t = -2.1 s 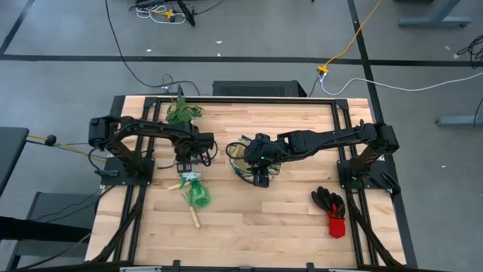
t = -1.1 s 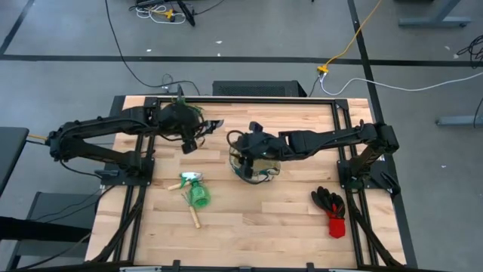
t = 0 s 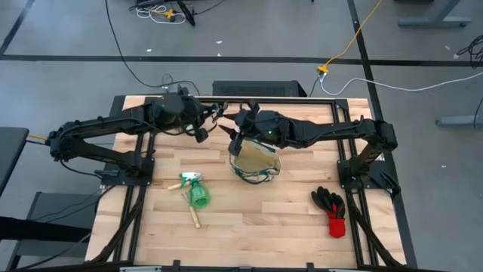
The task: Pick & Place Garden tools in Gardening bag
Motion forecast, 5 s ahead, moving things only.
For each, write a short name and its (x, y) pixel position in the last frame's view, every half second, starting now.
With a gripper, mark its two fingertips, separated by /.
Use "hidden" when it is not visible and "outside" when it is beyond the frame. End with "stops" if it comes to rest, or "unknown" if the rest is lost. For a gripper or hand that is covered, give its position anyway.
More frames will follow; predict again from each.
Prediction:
metal garden trowel: (214, 112) (214, 110) (216, 110) (218, 112) (221, 113) (226, 116) (238, 120) (250, 131) (253, 140) (255, 146) (256, 149)
robot's right gripper: (219, 124)/(224, 115) (216, 111)/(222, 102) (216, 107)/(217, 104) (215, 108)/(217, 106) (217, 110)/(218, 108) (224, 118)/(225, 116) (236, 123)/(237, 120) (248, 136)/(249, 134) (258, 147)/(259, 144) (255, 158)/(256, 156) (259, 160)/(260, 158)

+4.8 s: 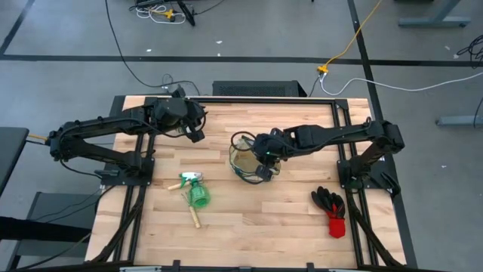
robot's left gripper: (205, 107)/(207, 112) (205, 107)/(207, 112) (205, 107)/(207, 112) (205, 107)/(207, 112) (205, 107)/(207, 112) (205, 107)/(207, 112) (204, 108)/(206, 113) (199, 123)/(200, 128) (190, 132)/(191, 136) (181, 141)/(182, 145) (174, 162)/(175, 166)
robot's right gripper: (258, 159)/(259, 156) (261, 164)/(262, 162) (258, 157)/(259, 154) (262, 161)/(263, 159) (262, 168)/(262, 166) (262, 171)/(263, 166) (261, 171)/(263, 164) (260, 169)/(261, 164) (256, 165)/(257, 160) (253, 161)/(254, 156) (252, 159)/(253, 153)

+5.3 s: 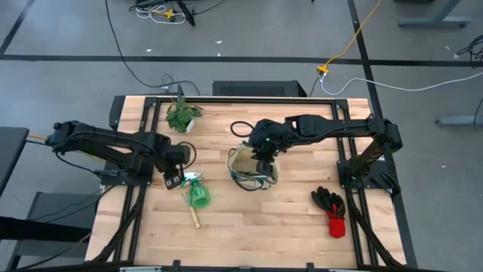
robot's left gripper: (174, 173)/(176, 177) (174, 182)/(175, 186) (176, 185)/(177, 189) (176, 186)/(177, 190) (179, 186)/(180, 190) (181, 185)/(182, 189) (181, 187)/(182, 189) (183, 186)/(183, 187) stops
robot's right gripper: (252, 158)/(252, 153) (247, 157)/(248, 152) (245, 156)/(246, 151) (243, 159)/(244, 154) (243, 162)/(244, 157) stops

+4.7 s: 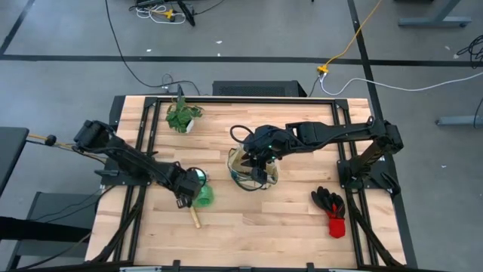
wooden-handled hand rake: (192, 181) (192, 181) (193, 179) (194, 176) (199, 170) (206, 160) (212, 151) (216, 146) (218, 144) stops
green spray bottle: (201, 190) (204, 192) (206, 194) (209, 195) stops
robot's left gripper: (182, 184)/(184, 191) (184, 186)/(185, 189) (180, 181)/(181, 184) (181, 176)/(182, 179) (184, 170)/(186, 173) (196, 159)/(198, 163) (204, 150)/(206, 154) (208, 142)/(210, 146) (211, 141)/(213, 145) stops
robot's right gripper: (241, 165)/(242, 159) (241, 165)/(242, 159) (241, 165)/(241, 159) (241, 166)/(241, 160) (241, 167)/(242, 162) (240, 167)/(241, 162) (232, 162)/(233, 156) (222, 153)/(222, 146) (215, 146)/(216, 139) stops

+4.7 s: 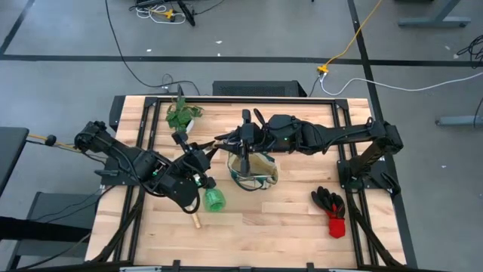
wooden-handled hand rake: (220, 143) (220, 143) (221, 143) (224, 142) (236, 141) (248, 146) hidden hidden hidden hidden hidden
robot's left gripper: (214, 141)/(217, 146) (214, 141)/(216, 146) (213, 142)/(216, 147) (212, 143)/(214, 148) (202, 144)/(204, 149) (191, 146)/(193, 151) stops
robot's right gripper: (215, 144)/(216, 140) (216, 144)/(216, 141) (216, 144)/(216, 140) (218, 143)/(218, 139) (225, 140)/(226, 137) (238, 147)/(238, 144) (253, 154)/(254, 151) (258, 164)/(259, 161) (263, 170)/(264, 167) stops

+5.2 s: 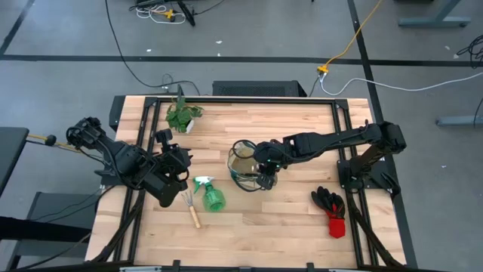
robot's left gripper: (191, 149)/(192, 155) (190, 151)/(192, 157) (190, 152)/(192, 158) (190, 154)/(191, 159) (195, 162)/(196, 167) (199, 177)/(200, 182) (201, 177)/(202, 181) (206, 177)/(204, 181) (207, 186)/(204, 189) (214, 183)/(207, 189) (215, 188)/(207, 195)
robot's right gripper: (257, 171)/(259, 168) (254, 169)/(255, 165) (250, 173)/(251, 168) (247, 187)/(248, 183) (247, 195)/(247, 190) (246, 196)/(247, 190) (246, 197)/(246, 192) (243, 197)/(244, 192) stops

